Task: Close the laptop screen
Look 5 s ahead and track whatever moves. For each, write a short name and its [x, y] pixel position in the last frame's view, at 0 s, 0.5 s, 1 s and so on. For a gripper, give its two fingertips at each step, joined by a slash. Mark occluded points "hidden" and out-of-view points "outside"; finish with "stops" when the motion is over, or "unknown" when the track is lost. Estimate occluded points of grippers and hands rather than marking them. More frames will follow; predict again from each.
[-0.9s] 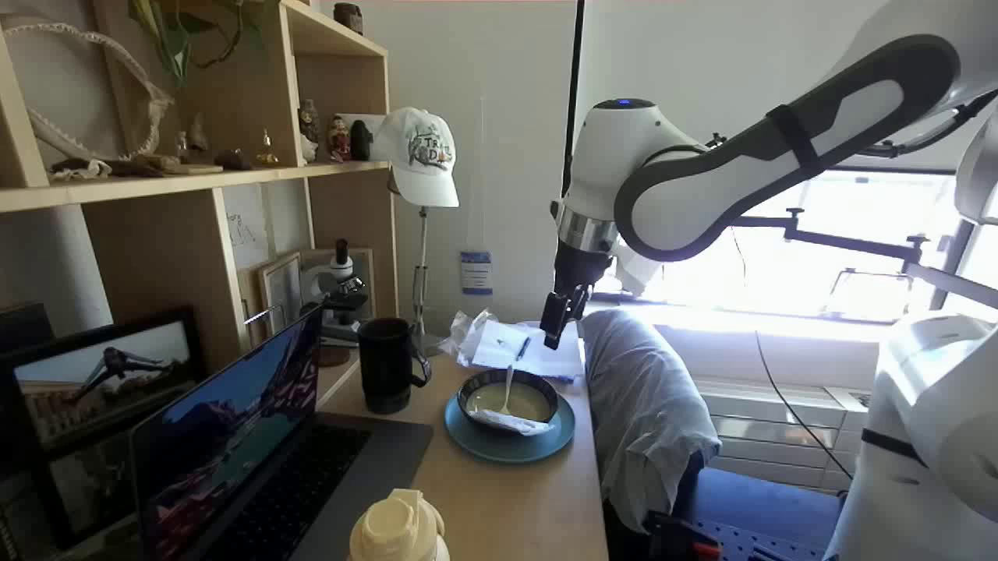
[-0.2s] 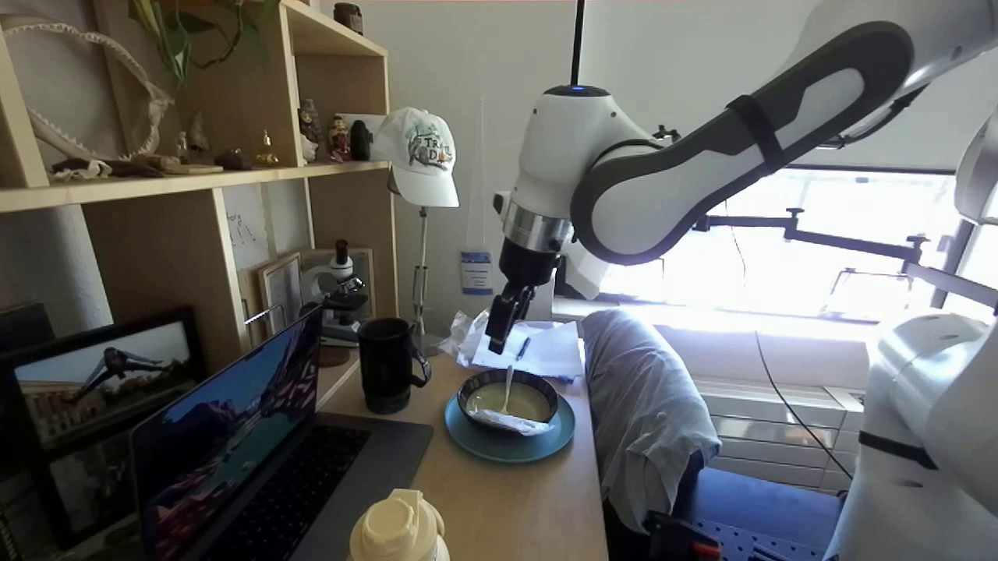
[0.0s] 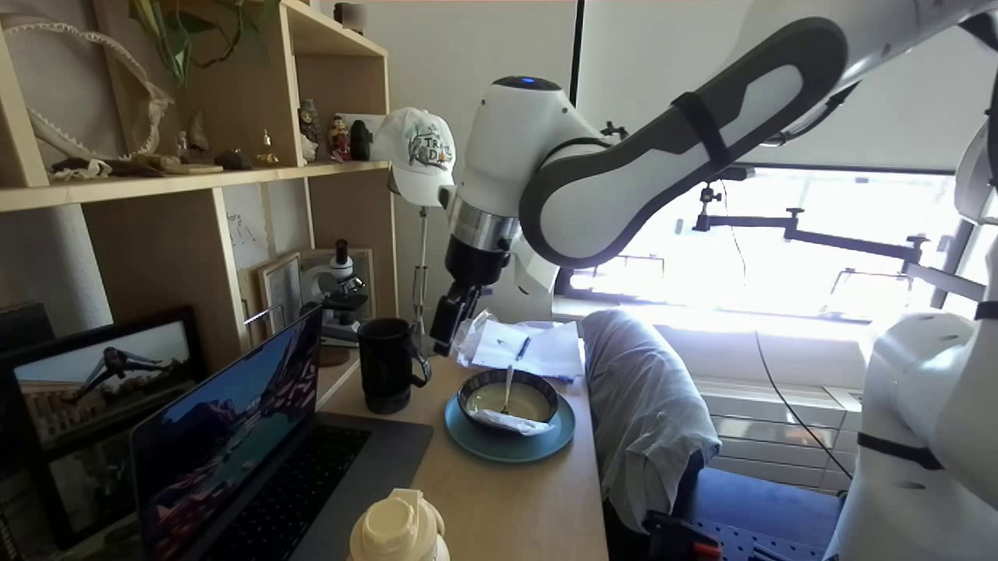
dark gray laptop: [270, 464] [270, 464] [270, 464] [270, 464] [270, 464] [272, 466] [279, 472] [287, 479] [295, 484] [303, 489] [306, 492]
gripper: [466, 315]/[444, 350] [355, 308]/[328, 346] [267, 298]/[228, 336] [232, 322]/[187, 363] [225, 345]/[180, 388] [230, 351]/[185, 394] [255, 366]/[210, 407] [299, 393]/[258, 434] [350, 426]/[315, 469] [376, 458]/[343, 505] [384, 481]/[349, 531]

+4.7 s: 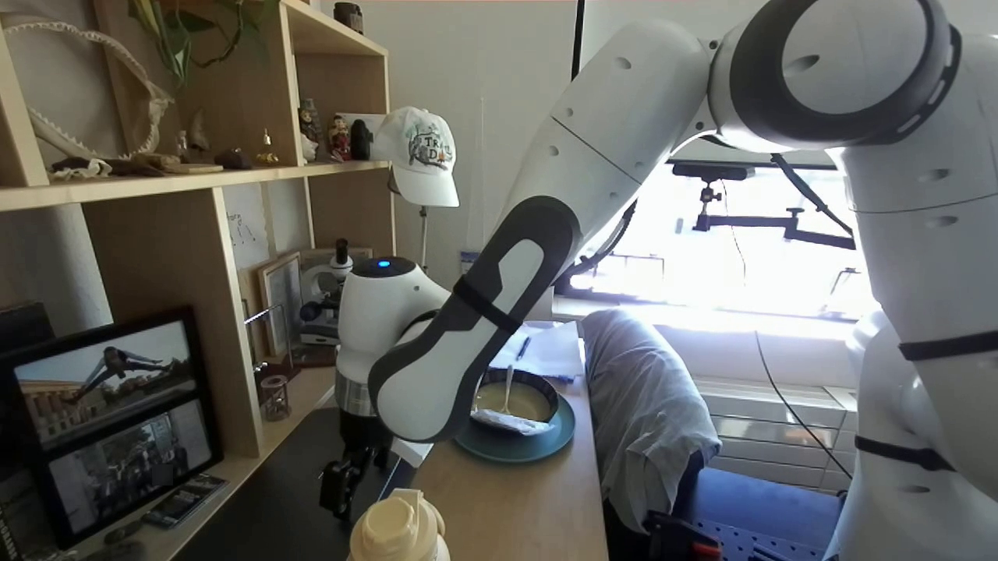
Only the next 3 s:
gripper: [378, 465]/[344, 512] [389, 490]/[356, 542] [394, 496]/[359, 548] [387, 487]/[351, 537] [378, 422]/[338, 461] [380, 358]/[343, 392] [384, 330]/[348, 365]

